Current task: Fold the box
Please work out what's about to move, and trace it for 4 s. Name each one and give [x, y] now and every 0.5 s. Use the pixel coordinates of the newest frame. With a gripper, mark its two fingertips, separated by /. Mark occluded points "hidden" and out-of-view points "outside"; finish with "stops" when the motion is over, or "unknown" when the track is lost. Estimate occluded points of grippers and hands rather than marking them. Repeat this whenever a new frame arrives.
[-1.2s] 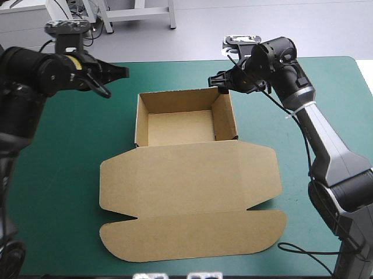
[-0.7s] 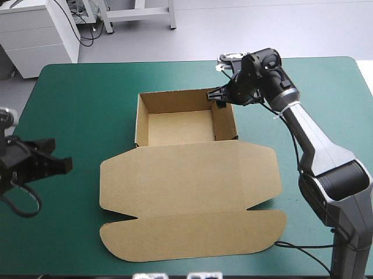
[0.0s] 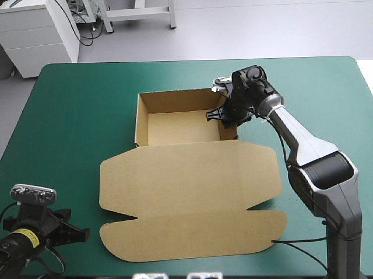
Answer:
open brown cardboard box: [191, 179] [231, 121] [262, 117] [291, 124] [296, 126] stops
left gripper: [70, 213]/[89, 234] [73, 212]/[92, 233] [74, 212]/[92, 233] [74, 212]/[92, 233] [74, 212]/[92, 233] [74, 212]/[92, 234] [74, 210]/[91, 234] [68, 209]/[82, 248] [75, 213]/[85, 263]
right gripper: [207, 117]/[226, 124] [252, 67]/[272, 74] [290, 69]/[309, 81] [326, 82]/[344, 99] [342, 72]/[350, 80] [353, 58]/[350, 55] [355, 52]/[343, 43] [329, 109]/[311, 129] [326, 181]/[302, 219]

